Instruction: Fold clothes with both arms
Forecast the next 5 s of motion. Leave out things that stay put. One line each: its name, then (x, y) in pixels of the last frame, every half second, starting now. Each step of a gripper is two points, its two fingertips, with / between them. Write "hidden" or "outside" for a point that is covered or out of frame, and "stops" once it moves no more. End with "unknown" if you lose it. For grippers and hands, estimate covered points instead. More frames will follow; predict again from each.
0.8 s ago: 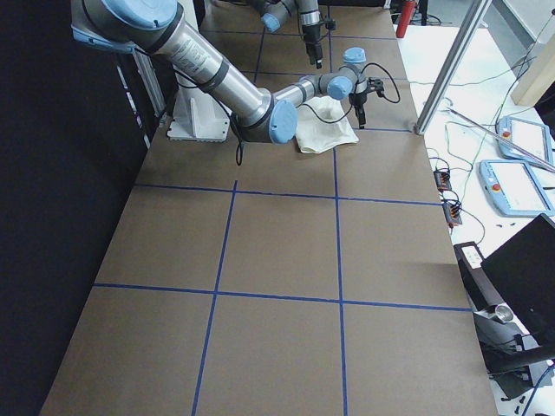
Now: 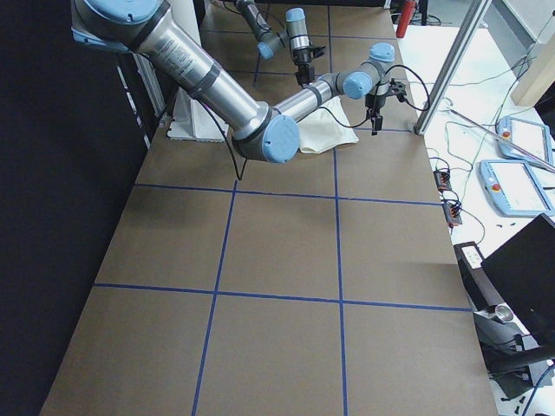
robot's left gripper: (305, 95)/(311, 94) (308, 101)/(308, 101) (306, 105)/(306, 105) (303, 107)/(303, 107) (303, 106)/(303, 106) (302, 102)/(302, 102) (301, 100)/(301, 100) (301, 101)/(301, 101) (306, 97)/(306, 98) (321, 72)/(325, 76) (336, 40)/(337, 48)
robot's right gripper: (368, 119)/(373, 134) (368, 121)/(374, 136) (368, 123)/(373, 137) (368, 123)/(373, 137) (367, 122)/(373, 137) (367, 123)/(372, 137) (366, 123)/(371, 137) (364, 124)/(370, 138) (362, 124)/(368, 139) (362, 130)/(368, 146) (372, 160)/(379, 178)

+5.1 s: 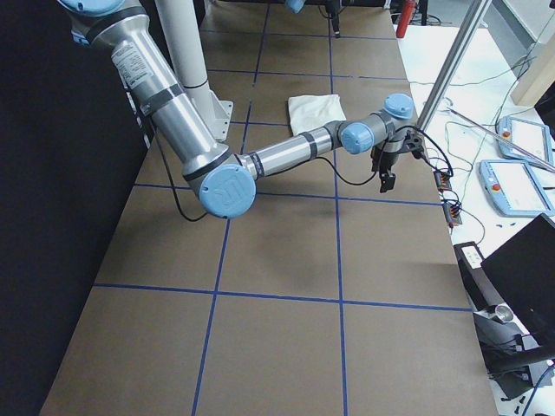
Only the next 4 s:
robot's left gripper: (337, 32)/(337, 40) outside/(330, 8) outside outside/(315, 1) outside/(313, 1) stops
robot's right gripper: (374, 171)/(382, 190) (356, 215)/(367, 238) (323, 222)/(332, 248) (313, 233)/(316, 262) (306, 252)/(307, 283) (309, 261)/(311, 291) stops

